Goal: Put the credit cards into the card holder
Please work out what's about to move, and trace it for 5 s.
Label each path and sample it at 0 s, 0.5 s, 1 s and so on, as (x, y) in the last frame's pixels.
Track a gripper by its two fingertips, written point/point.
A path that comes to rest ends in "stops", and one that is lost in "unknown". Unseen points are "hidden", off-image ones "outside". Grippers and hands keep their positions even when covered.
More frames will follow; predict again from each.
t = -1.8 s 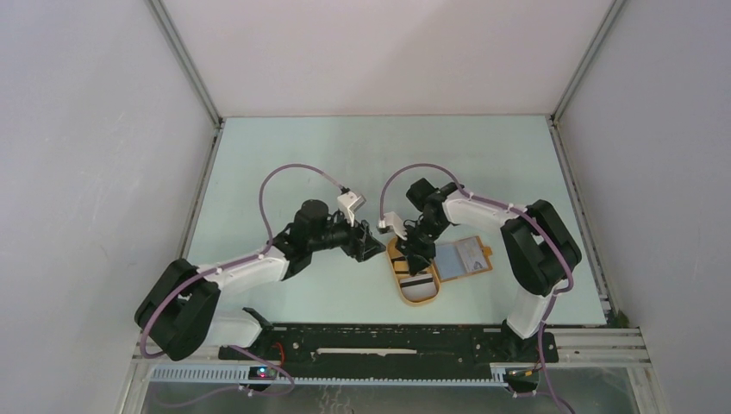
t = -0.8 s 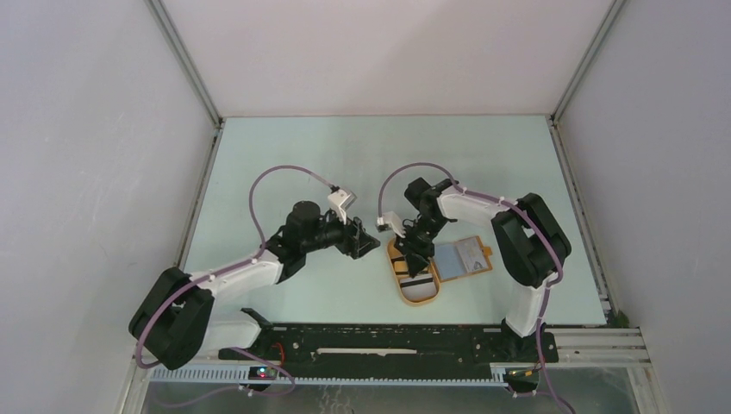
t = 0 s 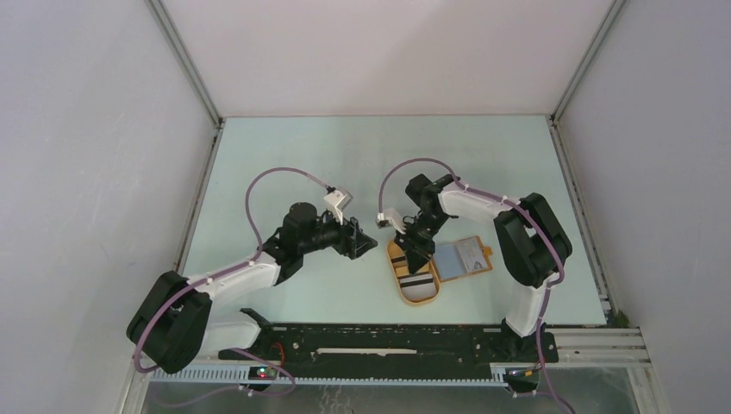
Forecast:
orange oval tray: (412, 271) (411, 271) (409, 270) (407, 266) (405, 257) stops
orange credit card with black stripe: (408, 262) (405, 259) (402, 257) (399, 251) (399, 242) (398, 243) stops
white credit card with black stripe: (418, 286) (417, 285) (416, 285) (412, 280) (408, 271) stops
robot's left gripper: (363, 231)/(376, 242) (367, 238)/(378, 244) (365, 248)/(375, 248) (359, 242)/(370, 241) (369, 247)/(380, 245) (370, 242)/(380, 240) stops
robot's right gripper: (411, 273)/(411, 270) (411, 269)/(411, 268) (404, 264)/(404, 264) (397, 246)/(397, 246) (401, 234)/(401, 234) (399, 242)/(399, 241) (395, 245)/(398, 245) (394, 247)/(398, 247) (400, 241)/(402, 241) stops

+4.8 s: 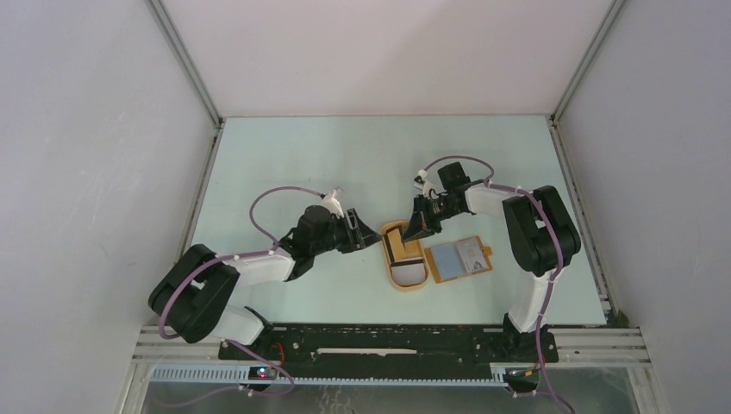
black credit card: (403, 241) (404, 239) (405, 238) (409, 235) (421, 234) (430, 233) (434, 231) (437, 234) (444, 239) (455, 240) (466, 241)
robot's left gripper: (370, 240)/(380, 237) (370, 239)/(381, 237) (369, 239)/(379, 237) (367, 229)/(377, 229) (386, 240)/(397, 247) (405, 234)/(413, 245) (424, 227)/(428, 233) (431, 230)/(431, 230) (436, 240)/(436, 240) (431, 232)/(434, 239) (442, 251)/(446, 255)
robot's right gripper: (403, 239)/(403, 239) (403, 238)/(403, 238) (408, 237)/(408, 237) (415, 232)/(415, 232) (432, 231)/(432, 231) (445, 229)/(445, 229) (445, 230)/(445, 230) (443, 233)/(444, 228) (443, 227)/(443, 225) (447, 226)/(447, 226) (482, 220)/(482, 220)

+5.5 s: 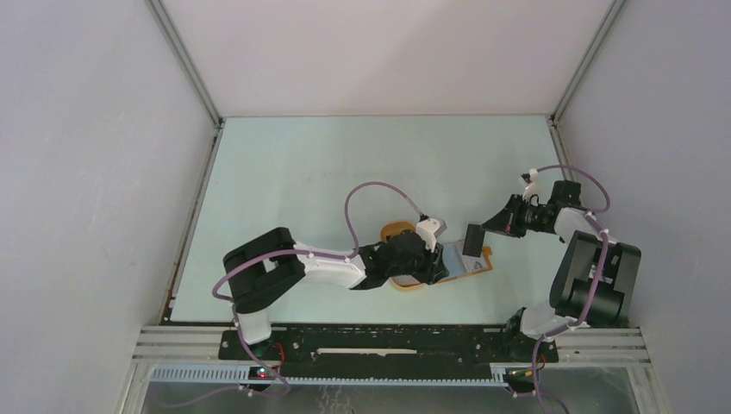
orange oval tray: (403, 256) (401, 256) (393, 255) (391, 255) (391, 255) (391, 255) (391, 255) (386, 255) stops
black credit card: (474, 240) (468, 245) (466, 247) (461, 251) (457, 254) (454, 257) (450, 260) (448, 262) stops
white credit card with black stripe: (407, 271) (406, 271) (397, 271) (394, 271) (394, 271) (393, 271) (393, 271) (387, 270) (383, 270) stops
robot's left gripper: (442, 269)/(448, 273) (435, 263)/(447, 269) (422, 254)/(435, 260) (426, 263)/(440, 269) (427, 265)/(441, 271) (429, 266)/(443, 271) (432, 265)/(445, 270) (425, 266)/(431, 268) (419, 269)/(421, 270) stops
robot's right gripper: (481, 226)/(481, 226) (475, 232)/(475, 232) (474, 232)/(474, 232) (466, 236)/(466, 236) (463, 239)/(463, 239) (456, 242)/(456, 242) (448, 244)/(448, 244) (448, 246)/(448, 246) (448, 246)/(448, 247) (445, 250)/(445, 250) (444, 251)/(444, 251)

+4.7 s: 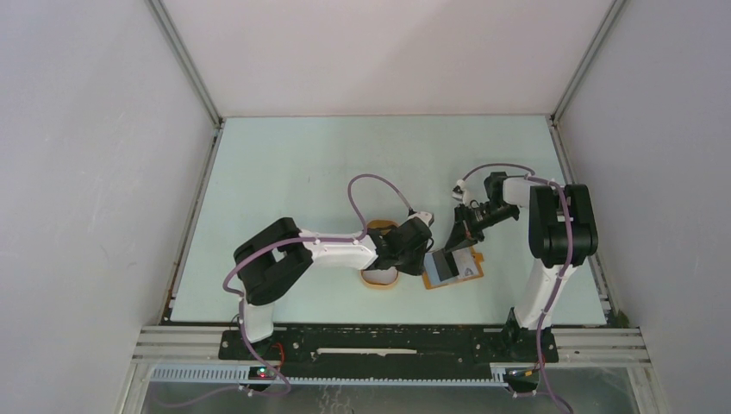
robot's left gripper: (421, 270)/(422, 270) (421, 270)/(422, 270) (423, 270)/(423, 270) (424, 271)/(424, 272) (424, 272)/(425, 272) (425, 273)/(425, 273) (424, 271)/(425, 271) (420, 249)/(423, 250) (388, 217)/(412, 237) (416, 227)/(425, 235) (423, 249)/(429, 253)
robot's right gripper: (445, 250)/(445, 250) (442, 251)/(442, 251) (443, 249)/(445, 249) (444, 246)/(449, 248) (441, 254)/(447, 254) (439, 255)/(445, 254) (439, 259)/(447, 258) (445, 244)/(454, 239) (446, 240)/(452, 219) (446, 249)/(446, 249) (450, 260)/(450, 260)

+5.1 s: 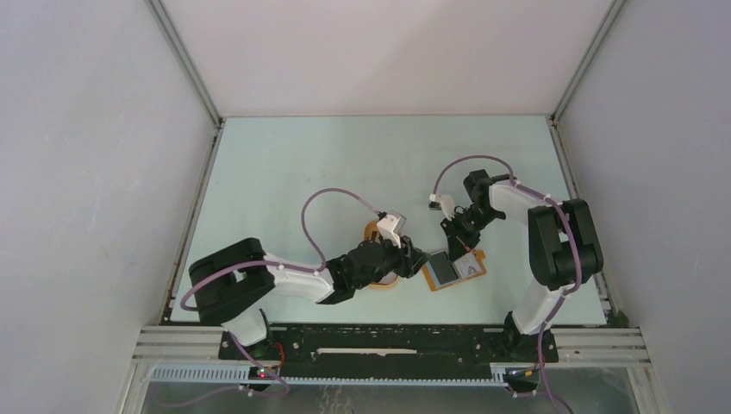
black credit card: (442, 269) (445, 266) (446, 266) (446, 266) (447, 266) (448, 266) (461, 262) stops
robot's left gripper: (422, 251)/(429, 255) (420, 261)/(428, 264) (429, 264)/(439, 266) (429, 266)/(441, 267) (432, 265)/(444, 267) (436, 264)/(447, 265) (459, 252)/(471, 253) (465, 246)/(477, 250) (416, 222)/(431, 230) (367, 229)/(384, 237) (372, 236)/(387, 245)
robot's right gripper: (450, 261)/(450, 261) (451, 263)/(451, 263) (451, 262)/(451, 262) (450, 264)/(450, 264) (450, 264)/(450, 264) (450, 259)/(454, 256) (472, 237)/(476, 235) (489, 223)/(493, 220) (454, 239)/(457, 232) stops

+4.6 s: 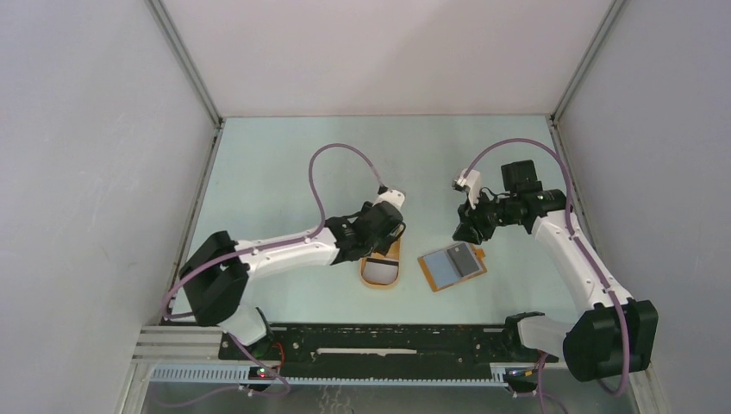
robot's left gripper: (369, 231)/(385, 239) (372, 238)/(387, 246) (371, 238)/(389, 247) (370, 241)/(388, 251) (367, 241)/(384, 250) (364, 238)/(378, 245) (361, 236)/(372, 242) (360, 236)/(368, 240) (363, 238)/(363, 238) (367, 230)/(367, 230) (380, 240)/(380, 240)

